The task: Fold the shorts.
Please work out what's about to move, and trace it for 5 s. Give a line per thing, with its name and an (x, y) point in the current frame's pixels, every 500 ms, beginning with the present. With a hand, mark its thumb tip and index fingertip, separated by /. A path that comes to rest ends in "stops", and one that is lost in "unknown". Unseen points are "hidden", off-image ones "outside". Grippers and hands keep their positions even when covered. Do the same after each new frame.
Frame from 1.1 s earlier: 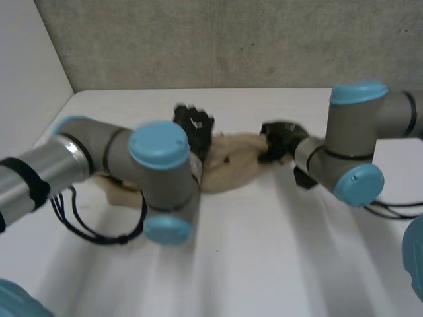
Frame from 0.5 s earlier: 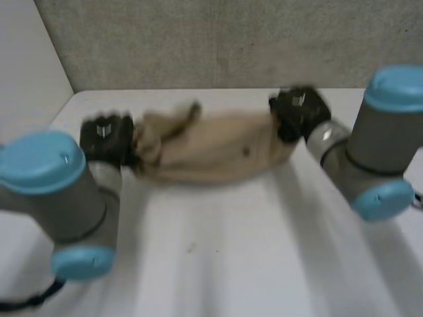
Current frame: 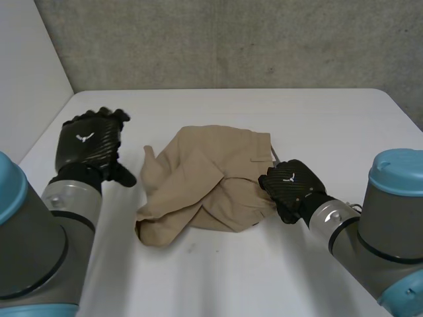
tan shorts: (208, 183) (204, 185) (208, 182) (202, 191) (211, 109) (198, 67) (218, 152) (221, 170) (210, 156) (201, 147) (218, 162)
left robot hand: (134, 182)/(128, 119) (218, 184)/(222, 129) (186, 178)/(188, 158) (132, 185)/(142, 157) (145, 66)/(147, 46) (130, 56)/(134, 32) (135, 171)/(150, 128) (148, 210)/(151, 156) (125, 183)/(125, 147) (107, 128)/(108, 111) (130, 122)/(135, 106)
right robot hand: (278, 206)/(262, 186) (272, 209)/(255, 188) (277, 203)/(259, 181) (301, 166)/(279, 143) (282, 54)/(270, 32) (278, 62)/(264, 32) (275, 195)/(259, 175) (275, 223)/(259, 204) (292, 176)/(276, 155) (313, 118)/(297, 96) (304, 113)/(289, 97)

